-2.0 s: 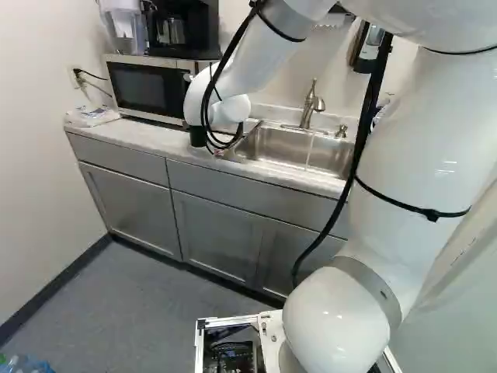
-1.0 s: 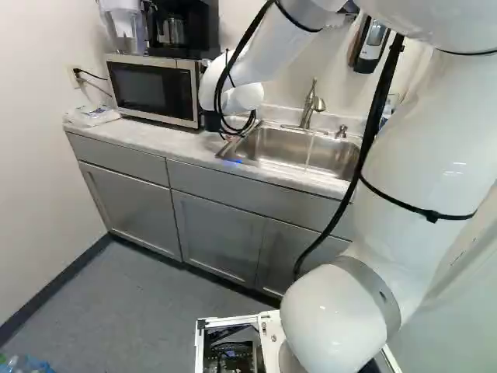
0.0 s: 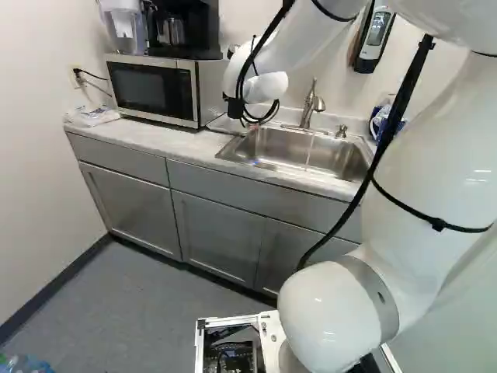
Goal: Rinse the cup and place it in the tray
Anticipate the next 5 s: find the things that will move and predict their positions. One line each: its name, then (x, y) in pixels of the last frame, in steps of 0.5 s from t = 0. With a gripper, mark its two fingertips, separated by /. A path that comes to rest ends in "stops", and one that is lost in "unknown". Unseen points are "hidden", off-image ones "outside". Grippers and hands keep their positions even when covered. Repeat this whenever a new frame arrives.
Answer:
robot gripper: (253, 80)/(273, 83) (264, 81)/(284, 84) (274, 82)/(294, 85) (285, 83)/(305, 86) (294, 84)/(314, 87) (297, 86)/(317, 89) (295, 92)/(315, 95) (293, 99)/(314, 102) (292, 106)/(312, 109) (291, 111)/(310, 114) (289, 116)/(308, 119)

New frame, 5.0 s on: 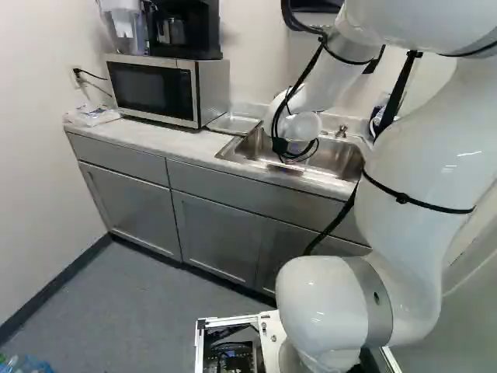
robot gripper: (289, 116)/(308, 119) (290, 117)/(308, 120) (300, 119)/(318, 122) (309, 121)/(328, 124) stops

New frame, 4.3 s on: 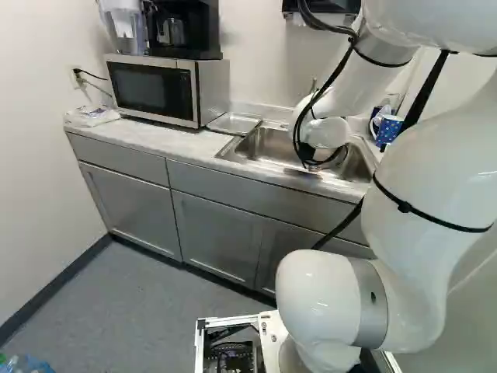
robot gripper: (311, 121)/(329, 124) (311, 121)/(329, 124) (311, 121)/(329, 124) (311, 121)/(329, 124) (311, 121)/(329, 124) (311, 121)/(329, 124) (311, 121)/(329, 124) (307, 121)/(326, 124) (301, 120)/(319, 123) (294, 117)/(312, 120) (289, 111)/(308, 114)

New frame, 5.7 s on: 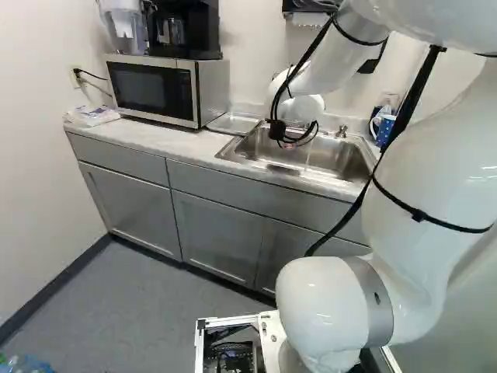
robot gripper: (288, 101)/(308, 104) (291, 95)/(311, 98) (294, 89)/(314, 92) (295, 85)/(315, 88) (296, 83)/(315, 90) (297, 81)/(314, 92) (299, 80)/(311, 95) (302, 79)/(309, 96) (304, 78)/(306, 97) (308, 78)/(303, 97) (309, 78)/(302, 97)

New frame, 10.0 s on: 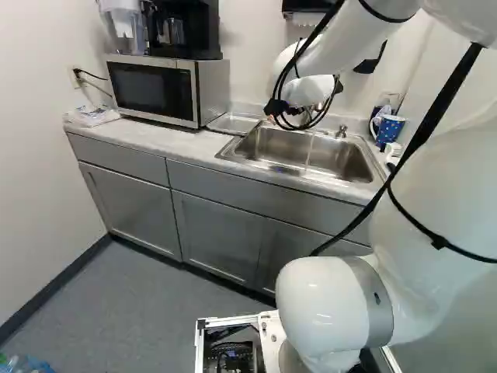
robot gripper: (298, 80)/(312, 94) (297, 82)/(314, 92) (295, 83)/(315, 89) (295, 85)/(315, 88) (293, 84)/(313, 87) (282, 80)/(302, 83) (269, 77)/(289, 80) (254, 81)/(273, 84) (243, 88)/(261, 91) (241, 94)/(259, 97) (241, 95)/(259, 98)

